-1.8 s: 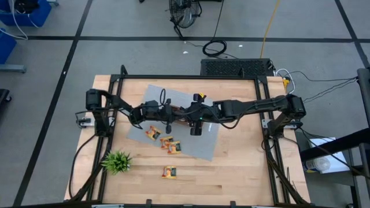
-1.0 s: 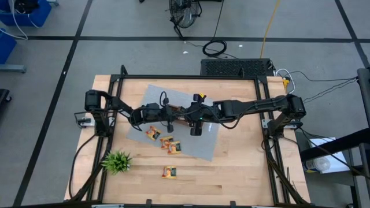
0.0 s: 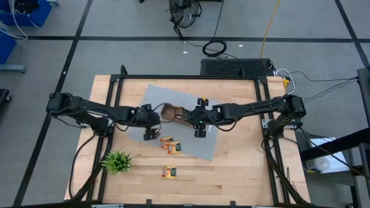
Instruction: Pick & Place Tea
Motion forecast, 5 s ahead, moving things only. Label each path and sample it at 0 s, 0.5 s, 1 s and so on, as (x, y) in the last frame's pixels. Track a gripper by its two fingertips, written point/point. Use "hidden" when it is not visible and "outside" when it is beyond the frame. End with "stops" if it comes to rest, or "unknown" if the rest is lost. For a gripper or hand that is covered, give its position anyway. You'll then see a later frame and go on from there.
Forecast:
yellow tea packet: (153, 133) hidden hidden hidden hidden hidden (167, 115) (170, 112) (172, 109) stops
robot's left gripper: (158, 118)/(159, 129) (150, 123)/(150, 134) (151, 124)/(148, 135) (151, 125)/(146, 134) (150, 129)/(147, 135) (150, 130)/(150, 131) (173, 113)/(173, 113) (171, 107)/(172, 108) (174, 111)/(174, 111) (173, 110)/(176, 114) (173, 107)/(177, 111)
robot's right gripper: (191, 120)/(191, 113) (206, 114)/(208, 107) (230, 111)/(232, 103) (233, 111)/(235, 104) (233, 112)/(235, 104) (233, 112)/(235, 104) (233, 112)/(234, 105) (232, 113)/(233, 105) stops

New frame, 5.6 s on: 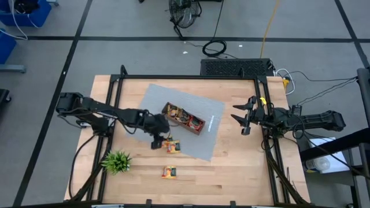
yellow tea packet: (173, 147) (173, 147) (173, 147) (173, 147) (174, 148) (176, 135) (170, 117) (167, 110) (169, 109) stops
robot's left gripper: (168, 133)/(168, 139) (170, 141)/(167, 153) (172, 140)/(170, 152) (172, 140)/(170, 151) (172, 144)/(172, 144) (175, 134)/(175, 134) (170, 110)/(170, 110) (167, 108)/(167, 108) (169, 110)/(169, 110) stops

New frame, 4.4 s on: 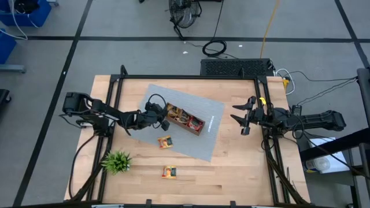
robot's left gripper: (169, 111)/(169, 111) (169, 111)/(169, 111) (168, 109)/(171, 113) (168, 108)/(173, 112) (166, 110)/(170, 115) (166, 111)/(170, 116) (167, 108)/(170, 113) (169, 111)/(169, 111) (171, 114)/(171, 114) (169, 111)/(170, 112) (167, 138)/(167, 145)

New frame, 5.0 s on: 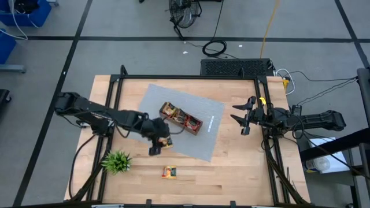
wooden tea box: (181, 118) (181, 118) (181, 118) (181, 118) (181, 118) (181, 118) (181, 118) (181, 118) (182, 120) (184, 128) (184, 131)
yellow tea packet: (169, 109) (169, 109) (169, 109) (169, 109) (169, 109) (169, 108) (169, 108) (170, 107) (172, 108) (175, 112) (176, 115)
yellow tea packet: (165, 142) hidden hidden hidden hidden hidden (172, 111) (173, 111) (174, 111) (176, 112) (177, 115)
robot's left gripper: (167, 138)/(167, 145) (162, 142)/(163, 155) (161, 141)/(162, 153) (162, 144)/(162, 145) (166, 136)/(167, 137) (170, 115)/(171, 116) (171, 110)/(171, 110) (171, 111)/(172, 111) (172, 111)/(176, 115) (172, 112)/(177, 119) (174, 117)/(179, 125)

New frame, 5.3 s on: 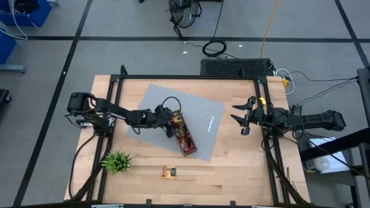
robot's left gripper: (174, 116)/(179, 124) (174, 112)/(179, 121) (168, 113)/(171, 119) (172, 116)/(172, 117) (173, 117)/(174, 118) (174, 119)/(175, 121) (177, 124)/(177, 124) (174, 124)/(174, 125) (173, 123)/(173, 123) (171, 123)/(171, 124) (166, 142)/(166, 143)

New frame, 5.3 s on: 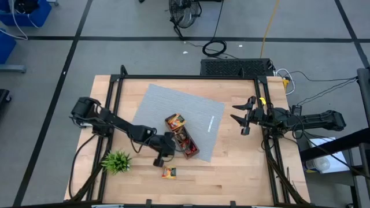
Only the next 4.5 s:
wooden tea box: (182, 136) (183, 136) (185, 135) (185, 135) (185, 135) (187, 133) (189, 130) (189, 132) stops
robot's left gripper: (173, 155)/(173, 155) (183, 158)/(183, 158) (191, 143)/(191, 144) (189, 152)/(189, 152) (185, 155)/(185, 155) (190, 157)/(190, 157) (193, 146)/(193, 146) (194, 144)/(194, 144) (175, 146)/(174, 155) (167, 163)/(161, 175)

